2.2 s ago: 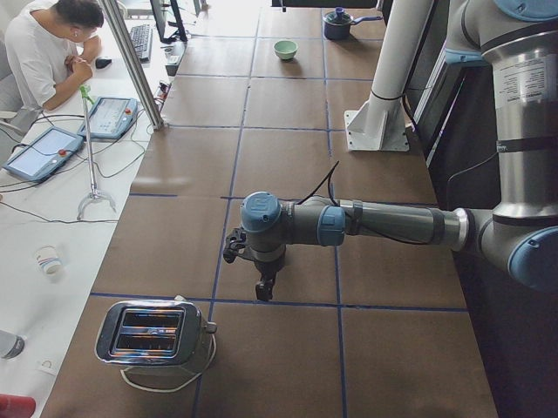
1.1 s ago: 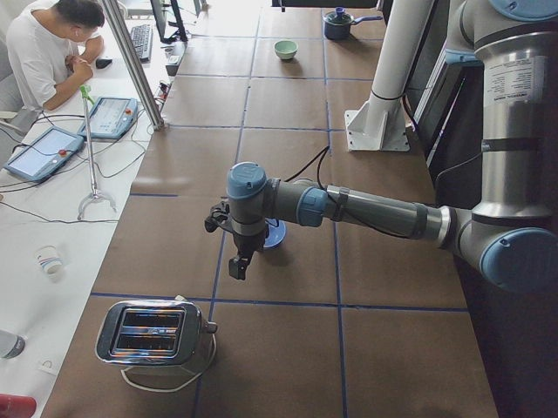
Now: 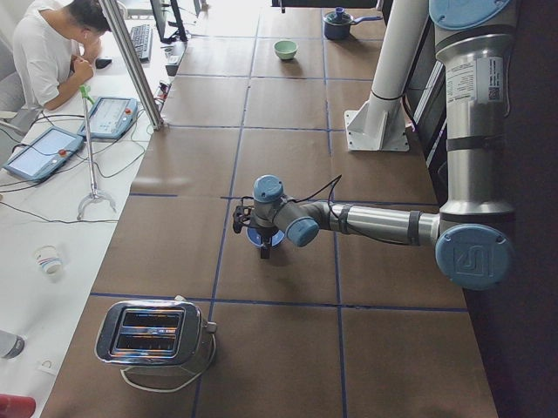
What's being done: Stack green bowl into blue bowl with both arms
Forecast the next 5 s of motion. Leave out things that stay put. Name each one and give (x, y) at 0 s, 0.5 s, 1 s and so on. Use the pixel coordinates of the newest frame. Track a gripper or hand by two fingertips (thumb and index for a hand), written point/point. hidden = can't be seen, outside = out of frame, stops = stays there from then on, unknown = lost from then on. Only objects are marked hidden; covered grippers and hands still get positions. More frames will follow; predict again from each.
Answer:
blue bowl: (266, 234) (266, 234) (257, 199) (256, 165) (264, 136) (268, 123) stops
left gripper: (265, 258)/(266, 244) (269, 254)/(270, 248) (261, 218)/(261, 213) (260, 182)/(261, 178) (269, 150)/(270, 147) (267, 141)/(269, 138) (257, 151)/(258, 147) (246, 161)/(248, 157) (236, 203)/(239, 198) (229, 271)/(233, 265) (243, 286)/(246, 280)
right gripper: (283, 12)/(283, 10) (283, 12)/(283, 10) (283, 12)/(283, 10) (283, 12)/(283, 11) (283, 13)/(283, 11) (283, 13)/(283, 11) (283, 13)/(283, 11) (283, 13)/(283, 11) (282, 13)/(282, 11) (282, 13)/(282, 12) (282, 25)/(282, 23)
hand on the left: (78, 58)/(73, 57) (77, 58)/(72, 58) (76, 58)/(71, 58) (76, 58)/(70, 58) (75, 58)/(70, 58) (75, 58)/(70, 58) (75, 58)/(69, 58) (74, 58)/(69, 58) (74, 57)/(69, 57) (75, 57)/(71, 58) (86, 57)/(88, 59)

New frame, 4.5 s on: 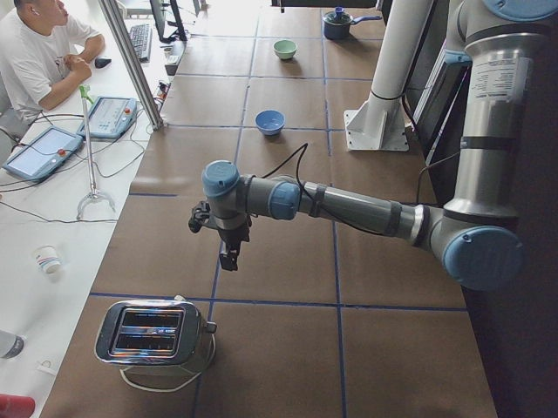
green bowl: (285, 50) (285, 50) (285, 50) (285, 50) (286, 50) (279, 53) (269, 68) (272, 98) (272, 109) (271, 115) (270, 118)
left gripper: (228, 270)/(232, 264) (241, 285)/(245, 279) (255, 300)/(258, 294) (262, 308)/(265, 302) stops
right gripper: (282, 12)/(282, 10) (282, 24)/(282, 22) (282, 36)/(283, 33) (283, 43)/(284, 40) (285, 45)/(286, 43) (280, 48)/(281, 46) (273, 64)/(275, 61) (278, 93)/(280, 91) (278, 104)/(281, 101) stops
hand on the left: (74, 57)/(69, 57) (85, 57)/(86, 59) (96, 56)/(104, 60) (102, 55)/(113, 59) (103, 54)/(114, 58) (104, 54)/(114, 57) (104, 54)/(114, 57) (104, 54)/(115, 58) (114, 48)/(125, 51) (127, 40)/(138, 41) (133, 37)/(145, 36)
hand on the right: (66, 57)/(66, 64) (67, 58)/(67, 65) (68, 59)/(68, 67) (68, 59)/(69, 67) (67, 59)/(68, 67) (66, 59)/(68, 67) (66, 59)/(68, 67) (66, 59)/(68, 67) (87, 51)/(92, 56) (115, 40)/(125, 41) (129, 35)/(141, 33)

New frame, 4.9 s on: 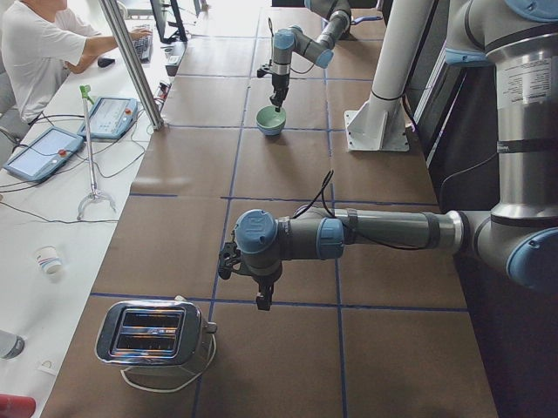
right gripper: (277, 111)/(280, 109) (268, 87)/(269, 84) (258, 63)/(259, 60) (254, 40)/(254, 36) (273, 18)/(273, 16) (283, 9)/(283, 7) (285, 8)/(285, 7) stops
hand on the left: (136, 35)/(148, 34) (124, 42)/(136, 43) (113, 49)/(124, 52) (104, 54)/(114, 58) stops
hand on the right: (135, 32)/(148, 30) (111, 42)/(120, 43) (87, 52)/(92, 57) (68, 59)/(70, 67) stops

